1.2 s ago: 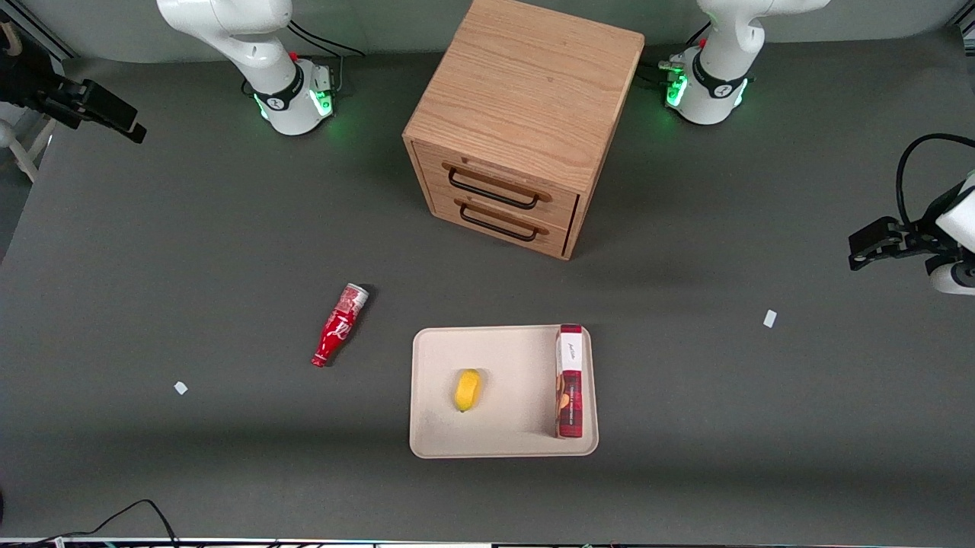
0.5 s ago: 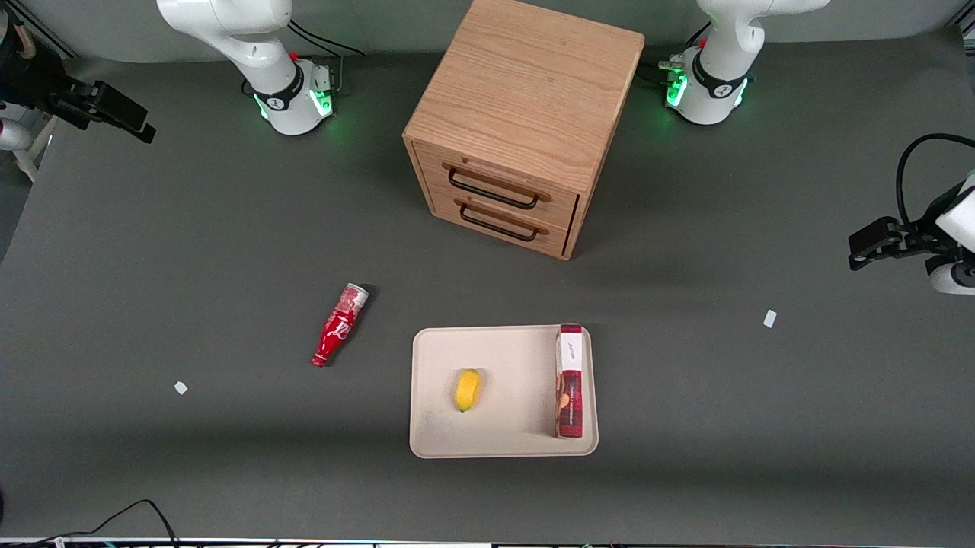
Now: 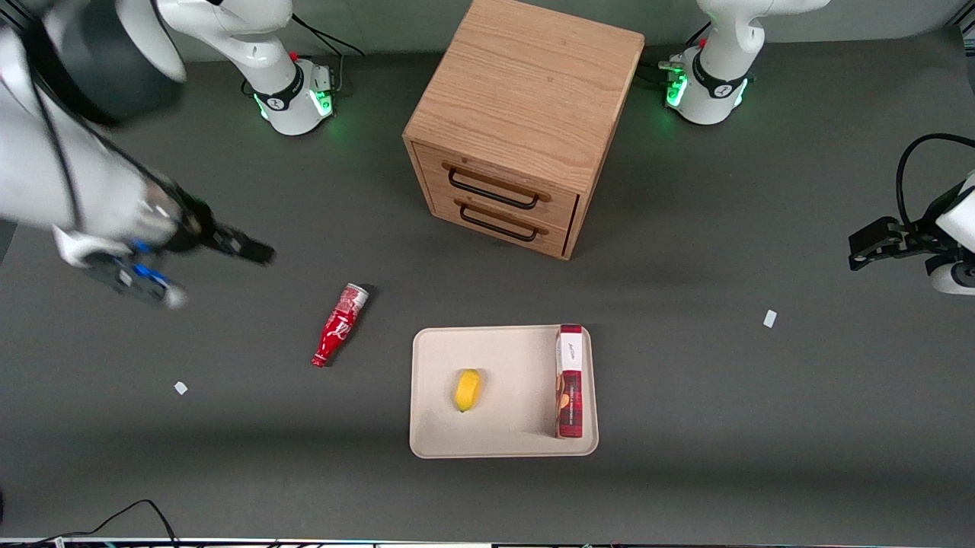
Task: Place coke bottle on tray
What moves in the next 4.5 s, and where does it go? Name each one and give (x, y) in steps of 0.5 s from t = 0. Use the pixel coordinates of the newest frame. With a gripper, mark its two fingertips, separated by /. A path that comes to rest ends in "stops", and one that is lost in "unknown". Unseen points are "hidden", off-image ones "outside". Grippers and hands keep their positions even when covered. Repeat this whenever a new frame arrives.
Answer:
red coke bottle: (341, 323) (341, 323) (343, 324) (351, 332) (368, 348) (384, 365) (407, 382) (435, 396) (448, 399) (448, 399)
gripper: (228, 241)/(275, 261) (313, 307)/(346, 330) (331, 312)/(362, 332) (342, 318)/(360, 329) (309, 322)/(331, 332) (327, 330)/(355, 335) (411, 379)/(433, 384) (430, 385)/(450, 390) (416, 386)/(452, 395) (326, 348)/(374, 357)

